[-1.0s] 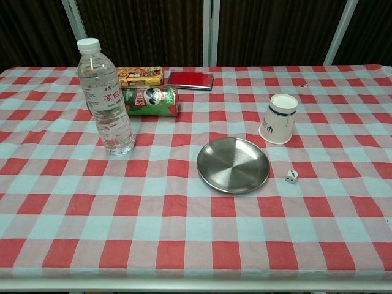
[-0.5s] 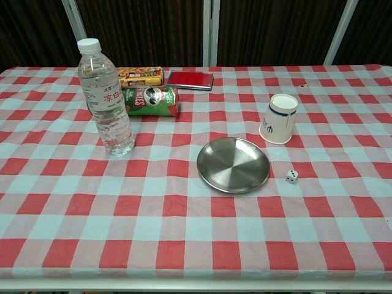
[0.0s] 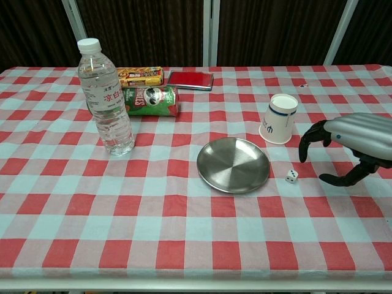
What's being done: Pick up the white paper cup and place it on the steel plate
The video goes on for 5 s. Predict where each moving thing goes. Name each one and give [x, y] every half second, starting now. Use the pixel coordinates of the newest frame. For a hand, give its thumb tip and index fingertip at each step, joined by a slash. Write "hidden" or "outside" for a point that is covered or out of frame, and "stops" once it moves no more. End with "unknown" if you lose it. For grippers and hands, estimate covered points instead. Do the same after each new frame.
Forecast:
small white die: [292, 176] [292, 176] [286, 171] [249, 166] [232, 160] [231, 157] [231, 157] [231, 157] hidden hidden hidden
white paper cup: [279, 119] [279, 119] [279, 119] [279, 119] [279, 119] [279, 119] [275, 116] [259, 123] [239, 148] [234, 154] [238, 148]
silver and black robot hand: [320, 177]/[303, 161] [298, 176]/[285, 165] [290, 176]/[282, 167] [256, 168]/[238, 155] [278, 123]/[258, 89] [301, 113]/[285, 69] [282, 121]/[270, 90] [261, 127]/[249, 106] [243, 154]/[227, 131] [238, 160]/[221, 138] [241, 155]/[225, 133]

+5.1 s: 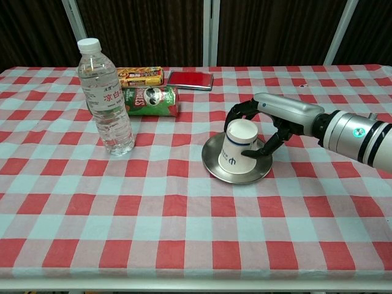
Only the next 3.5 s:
white paper cup: [239, 147] [241, 145] [238, 147] [233, 152] [234, 151] [236, 133] [263, 116] [276, 115]
round steel plate: [237, 157] [235, 164] [233, 168] [230, 168] [229, 168] [230, 164] [232, 159] [232, 159]
silver and black robot hand: [242, 153]/[225, 132] [244, 151]/[227, 131] [241, 153]/[224, 133] [236, 159]/[218, 138] [237, 157]/[220, 136] [240, 139]/[223, 117] [268, 117]/[252, 88] [351, 103]/[349, 70]

